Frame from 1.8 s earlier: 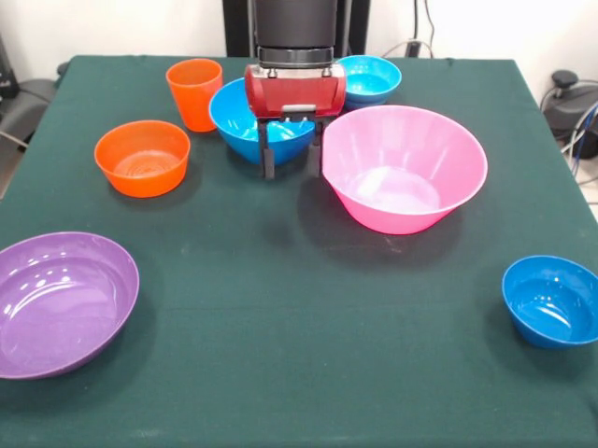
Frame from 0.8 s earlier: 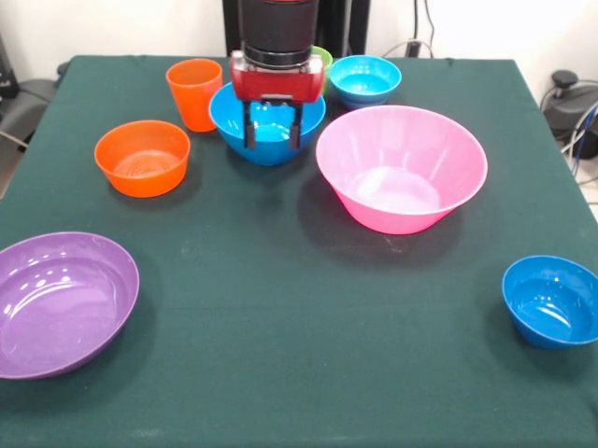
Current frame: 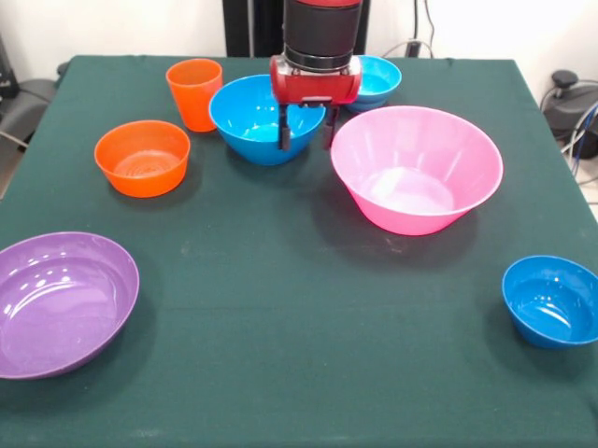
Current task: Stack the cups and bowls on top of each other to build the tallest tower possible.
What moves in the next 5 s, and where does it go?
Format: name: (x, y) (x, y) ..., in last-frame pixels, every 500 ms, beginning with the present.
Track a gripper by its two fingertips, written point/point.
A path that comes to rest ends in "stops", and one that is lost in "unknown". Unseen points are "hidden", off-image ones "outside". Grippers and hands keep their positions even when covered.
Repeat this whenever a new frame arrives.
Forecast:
large pink bowl: (416, 169) (416, 169) (416, 169) (416, 169) (416, 169) (413, 167) (409, 144) (404, 120) stops
gripper: (325, 148)/(294, 149) (315, 146)/(284, 146) (304, 116)/(270, 114) (335, 104)/(301, 102) (371, 102)/(338, 102) (367, 135)/(336, 136) (359, 146)/(330, 148) (355, 155)/(326, 157) stops

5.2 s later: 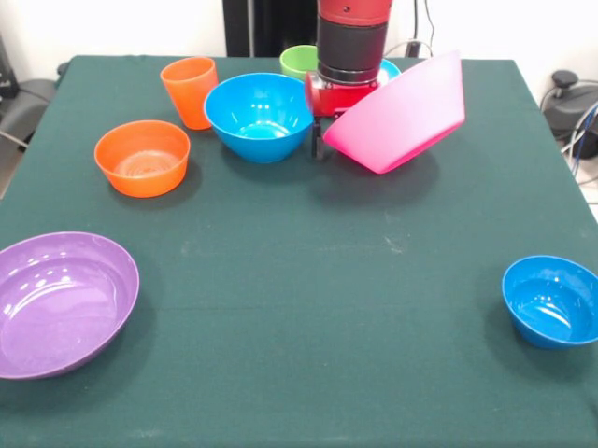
large pink bowl: (403, 117) (414, 133) (391, 153) (373, 147) (363, 149) (343, 161) (337, 169) (339, 169) (335, 143) (325, 101) (317, 96)
large blue bowl: (262, 117) (262, 117) (262, 117) (262, 117) (262, 117) (253, 114) stops
orange cup: (192, 91) (192, 91) (192, 91) (192, 91) (192, 91) (185, 87) (167, 78) (173, 69) (180, 66) (177, 67) (173, 69)
gripper: (353, 155)/(327, 157) (346, 140)/(332, 140) (331, 111)/(331, 111) (320, 103)/(320, 103) (306, 109)/(306, 109) (270, 145)/(270, 145) (262, 164)/(262, 164) (264, 163)/(264, 163) (265, 123)/(265, 123) (255, 46)/(255, 46) (253, 54)/(253, 54)

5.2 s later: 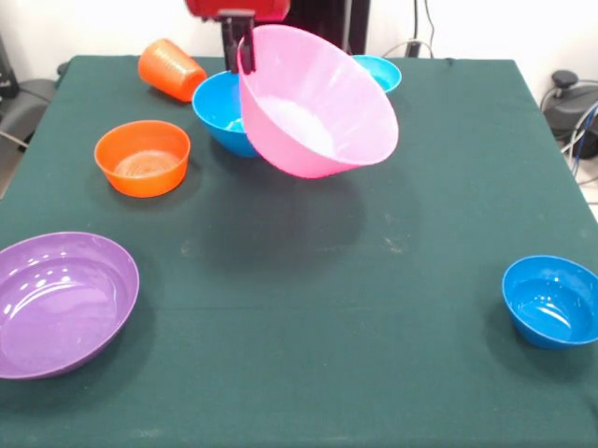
large pink bowl: (315, 103) (303, 130) (315, 132) (315, 132) (307, 107) (299, 101) (284, 108) (243, 103) (205, 99) (180, 94) (161, 88)
gripper: (245, 73)/(245, 73) (238, 97)/(238, 97) (248, 104)/(248, 104) (245, 106)/(245, 106) (234, 67)/(234, 67) (262, 47)/(262, 47) (259, 51)/(259, 51) (224, 44)/(224, 44) (186, 34)/(186, 34) (165, 26)/(165, 26) (146, 14)/(146, 14)

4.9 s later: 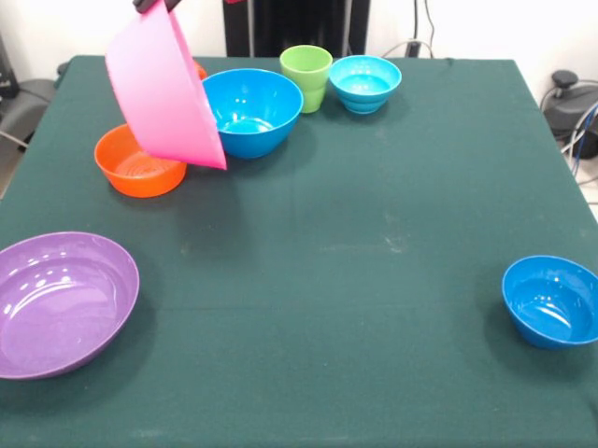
large pink bowl: (163, 90) (156, 85) (153, 80) (157, 81) (153, 81) (144, 80) (161, 80) (164, 79) (144, 90) (174, 113) (169, 156)
gripper: (148, 16)/(148, 16) (141, 9)/(141, 9) (139, 3)/(139, 3) (145, 8)/(145, 8) (138, 5)/(138, 5) (129, 1)/outside (136, 8)/outside (132, 5)/outside (140, 9)/outside (163, 40)/(138, 8) (158, 45)/(132, 13)

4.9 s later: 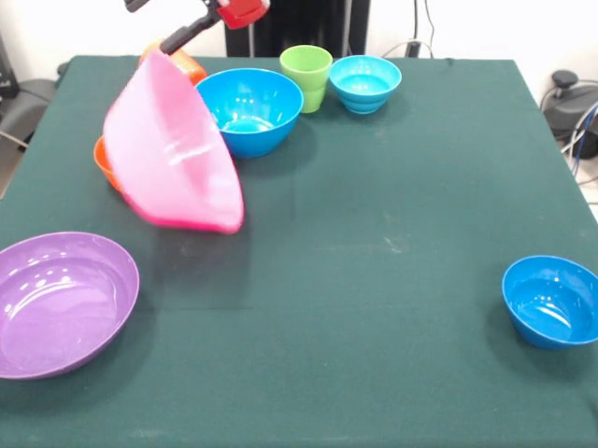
large pink bowl: (172, 152) (145, 191) (142, 204) (141, 205) (141, 205) (141, 205) (143, 206) (148, 207) stops
orange bowl: (142, 159) (141, 156) (140, 153) (140, 152) (140, 152) (140, 152) (145, 152) (156, 151) stops
wide purple bowl: (50, 305) (41, 312) (39, 314) stops
gripper: (164, 49)/(138, 17) (137, 30)/outside (125, 23)/outside (123, 26)/outside (129, 108)/(101, 86) (136, 137)/(111, 120) (181, 157)/(153, 143) (201, 166)/(173, 153) (205, 171)/(178, 159) (211, 173)/(183, 161) (214, 174)/(186, 163)

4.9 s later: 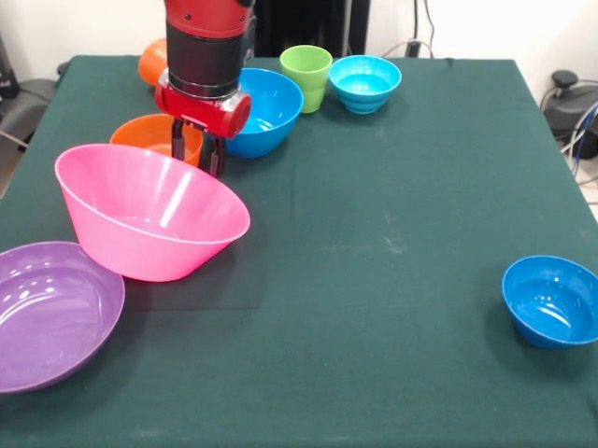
gripper: (213, 174)/(186, 163) (214, 174)/(186, 163) (221, 165)/(193, 154) (258, 91)/(227, 81) (280, 87)/(249, 78) (297, 99)/(267, 91) (302, 102)/(273, 95) (299, 122)/(268, 119) (303, 136)/(271, 137) (307, 139)/(275, 139) (291, 121)/(260, 121)

